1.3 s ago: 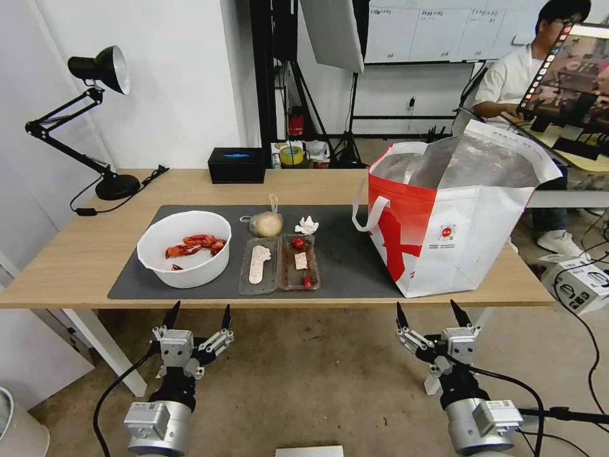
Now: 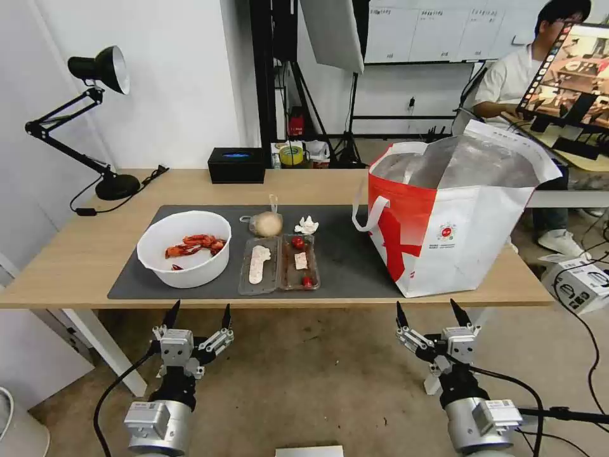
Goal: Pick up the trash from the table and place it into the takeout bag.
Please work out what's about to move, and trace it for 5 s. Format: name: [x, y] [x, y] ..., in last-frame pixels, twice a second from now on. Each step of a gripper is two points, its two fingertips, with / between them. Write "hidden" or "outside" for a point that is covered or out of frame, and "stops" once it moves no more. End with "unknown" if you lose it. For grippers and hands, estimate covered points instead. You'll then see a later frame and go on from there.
robot's left gripper: [178, 304]/[229, 306] [160, 267]/[216, 265] [156, 256]/[214, 256] [159, 256]/[216, 257] [167, 257]/[218, 253] [195, 258]/[230, 239] [239, 287]/[259, 255] [264, 299]/[279, 263] stops
robot's right gripper: [450, 303]/[399, 305] [452, 272]/[399, 276] [457, 239]/[400, 246] [456, 239]/[400, 246] [455, 240]/[399, 246] [454, 241]/[399, 247] [456, 243]/[400, 250] [460, 244]/[403, 251] [465, 244]/[408, 250] stops

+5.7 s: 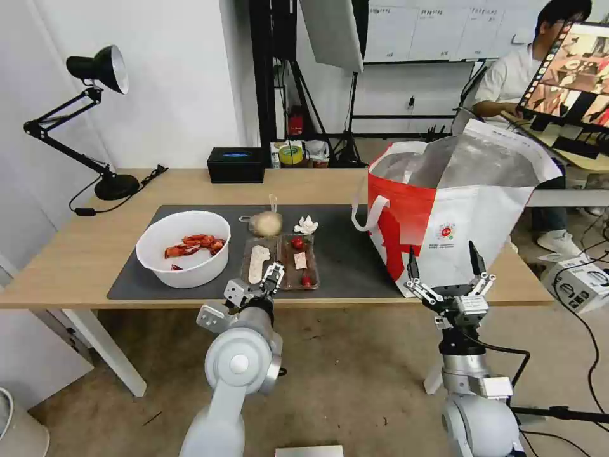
clear plastic clamshell food box: [280, 263] [283, 261] [287, 260] [290, 259] [297, 260] stops
robot's left gripper: [264, 295]/[279, 261] [261, 293]/[277, 259] [260, 279]/[274, 245] [269, 274]/[282, 240] [282, 277]/[298, 245] [269, 245]/[296, 226] [297, 241]/[306, 240] [303, 253]/[303, 253] [300, 261]/[300, 261] [300, 267]/[300, 267] [299, 267]/[299, 267]
robot's right gripper: [469, 245]/[412, 250] [467, 246]/[411, 251] [467, 245]/[410, 251] [467, 245]/[410, 250] [468, 246]/[411, 250] [465, 247]/[409, 252] [460, 245]/[406, 250] [462, 244]/[407, 249] [461, 244]/[407, 249] [461, 244]/[407, 249] [449, 248]/[399, 250]

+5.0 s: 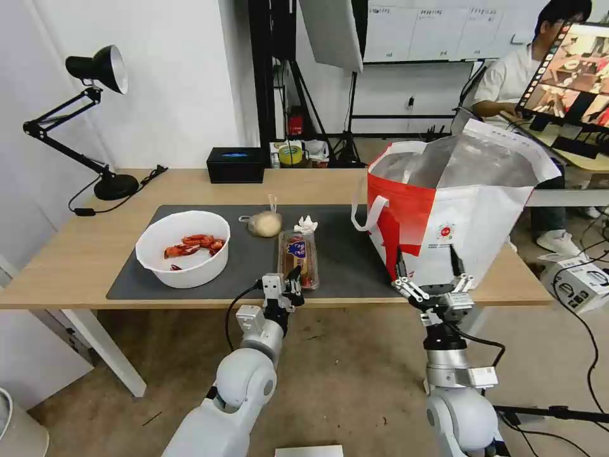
robot's left gripper: [299, 267]/[299, 267] [299, 267]/[299, 267] [298, 267]/[298, 267] [297, 267]/[297, 267] [295, 269]/[295, 269] [295, 271]/[295, 271] [294, 268]/[294, 268] [292, 267]/[292, 267] [292, 267]/[292, 267] [291, 266]/[292, 266] [279, 251]/[287, 251]
robot's right gripper: [449, 248]/[399, 250] [403, 253]/[363, 255] [382, 251]/[351, 245] [356, 247]/[327, 241] [336, 252]/[308, 245] [328, 253]/[300, 246] [322, 252]/[293, 244] [313, 256]/[290, 249] [306, 256]/[298, 254] [305, 257]/[305, 256] [307, 254]/[307, 253]

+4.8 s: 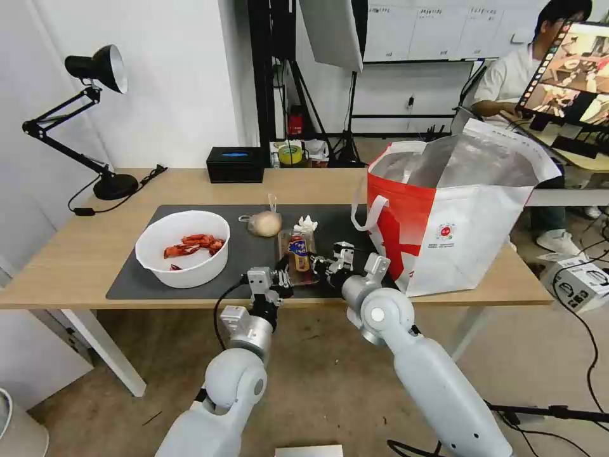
clear plastic clamshell food box: [298, 257] [293, 257] [290, 253] [299, 227] [308, 201] [345, 169] [400, 133] [438, 118] [449, 135] [460, 152] hidden
robot's left gripper: [286, 254]/[287, 253] [259, 250]/[281, 250] [227, 247]/[271, 249] [207, 247]/[254, 251] [196, 253]/[244, 257] [198, 257]/[247, 260] [204, 261]/[253, 264] stops
robot's right gripper: [309, 254]/[308, 254] [302, 251]/[302, 251] [299, 247]/[299, 247] [299, 235]/[299, 235] [314, 202]/[314, 202] [362, 157]/[362, 157] [426, 118]/[426, 118] [470, 117]/[470, 117] [483, 136]/[483, 136] [481, 155]/[481, 155] [486, 160]/[472, 144]

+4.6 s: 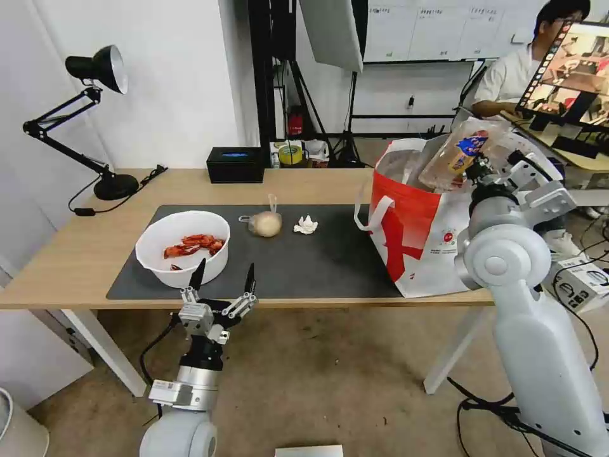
robot's left gripper: [203, 262]/[253, 266] [203, 262]/[252, 266] [200, 260]/[250, 264] [197, 260]/[247, 263] [193, 261]/[243, 264] [188, 265]/[238, 268] [188, 272]/[237, 274] stops
robot's right gripper: [481, 156]/[480, 154] [487, 160]/[469, 140] [496, 115]/[454, 93] [473, 151]/[416, 158] [459, 210]/[405, 214] [450, 240]/[399, 242] [438, 258]/[389, 261] [433, 260]/[384, 264] [426, 261]/[377, 266] [404, 260]/[357, 269] [375, 254]/[332, 265]

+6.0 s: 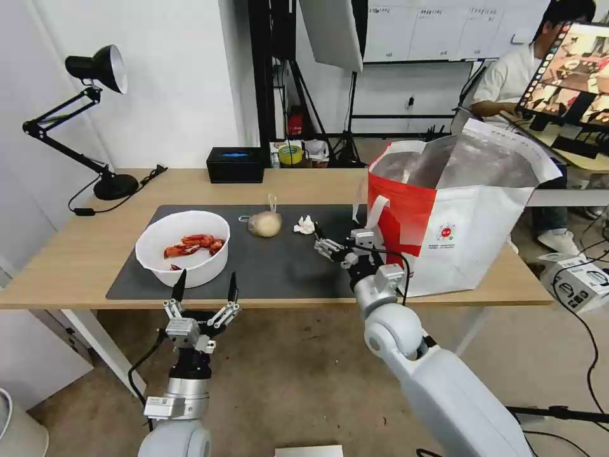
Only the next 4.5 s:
crumpled white tissue: [305, 226] [305, 226] [305, 226] [305, 226] [305, 226] [305, 226] [305, 226] [305, 224] [303, 205] [312, 161]
robot's right gripper: [352, 222]/[315, 225] [341, 222]/[306, 221] [333, 212]/[300, 210] [329, 217]/[297, 216] [325, 221]/[294, 220] [320, 224]/[296, 224] [311, 225]/[305, 225] [308, 224]/[308, 224] [301, 205]/[301, 205] [307, 160]/[307, 160]

